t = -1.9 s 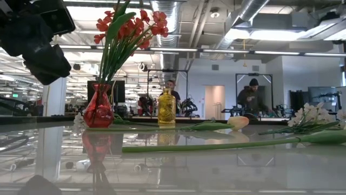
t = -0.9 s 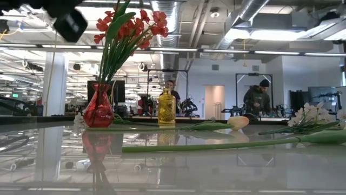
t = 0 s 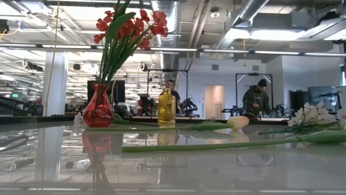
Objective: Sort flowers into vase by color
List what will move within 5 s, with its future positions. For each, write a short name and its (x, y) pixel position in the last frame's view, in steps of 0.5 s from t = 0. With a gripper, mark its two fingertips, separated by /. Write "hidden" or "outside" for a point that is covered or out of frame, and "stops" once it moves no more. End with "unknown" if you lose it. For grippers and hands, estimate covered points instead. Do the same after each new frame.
red tulip: hidden hidden hidden hidden (97, 8) (90, 26) (91, 34) (99, 46) (100, 46) (95, 47) (91, 47)
robot's left gripper: outside outside outside outside outside (95, 21)/(95, 21) (96, 33)/(96, 33) (103, 50)/(103, 50) (104, 51)/(105, 48) (102, 56)/(105, 52) (88, 51)/(89, 39)

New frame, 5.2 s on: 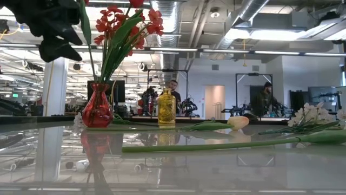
red tulip: (89, 48) (86, 52) (83, 55) stops
white flower bunch: (308, 121) (308, 121) (308, 121) (308, 121) (310, 121) (282, 73) (254, 25) hidden (194, 10) (178, 30) (176, 46)
tulip with long green stem: (273, 142) (273, 142) (273, 142) (273, 142) (273, 142) (279, 143) (284, 144) stops
robot's left gripper: (81, 58)/(80, 44) (69, 18)/outside outside outside outside outside outside outside outside outside outside
robot's right gripper: outside outside (283, 29)/(280, 48) (274, 100)/(298, 106) (285, 124)/(311, 130) (288, 115)/(290, 116) (254, 41)/(255, 42) (224, 6)/(224, 7) (190, 15)/(190, 16) (176, 36)/(176, 37) (172, 49)/(172, 49)

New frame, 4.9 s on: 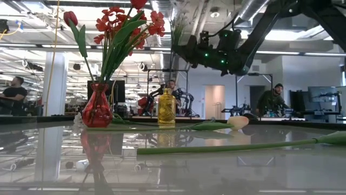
white flower bunch: (176, 44) (177, 50) (179, 55) (181, 61) (181, 61) hidden (182, 58) stops
white flower bunch: (106, 121) (106, 121) (106, 121) (106, 121) (106, 121) (106, 121) (108, 121) (116, 119) (119, 119) (116, 119) (113, 119)
robot's right gripper: (173, 48)/(173, 48) (171, 52)/(171, 54) (180, 57)/(180, 64) (200, 55)/(200, 64) (184, 66)/(188, 74) (154, 118)/(161, 119) (155, 145)/(157, 145) (163, 86)/(163, 86) (193, 47)/(193, 48) (169, 89)/(172, 92) (139, 120)/(147, 122)

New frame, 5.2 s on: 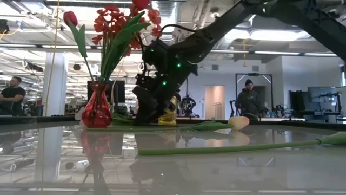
white flower bunch: (111, 119) (138, 119) (179, 111) hidden hidden hidden hidden hidden hidden hidden hidden
robot's right gripper: (138, 129)/(146, 129) (163, 126)/(163, 126) (206, 102)/(207, 102) (227, 40)/(227, 40) outside outside outside outside outside outside outside

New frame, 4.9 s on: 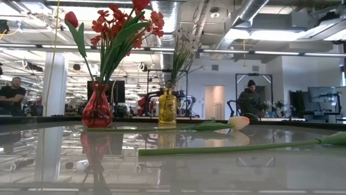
white flower bunch: hidden hidden hidden hidden hidden hidden (189, 38) (183, 48) (179, 57) (178, 59) (176, 60)
robot's right gripper: outside outside outside outside outside outside (184, 46)/(184, 47) (169, 56)/(169, 56) (166, 61)/(167, 62) (165, 64)/(165, 65) (166, 64)/(167, 66)

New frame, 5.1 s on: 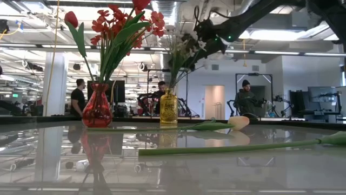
tulip with long green stem: (288, 145) (288, 145) (288, 145) (288, 145) (288, 145) (288, 145) (288, 145) (288, 145) (289, 145) (282, 98) (266, 26)
robot's right gripper: (168, 62)/(169, 65) (178, 65)/(180, 69) (197, 51)/(199, 54) (211, 15)/(218, 24) outside (296, 43)/(338, 44) (289, 103)/(329, 109) (311, 104)/(292, 106) outside/(321, 142) outside outside

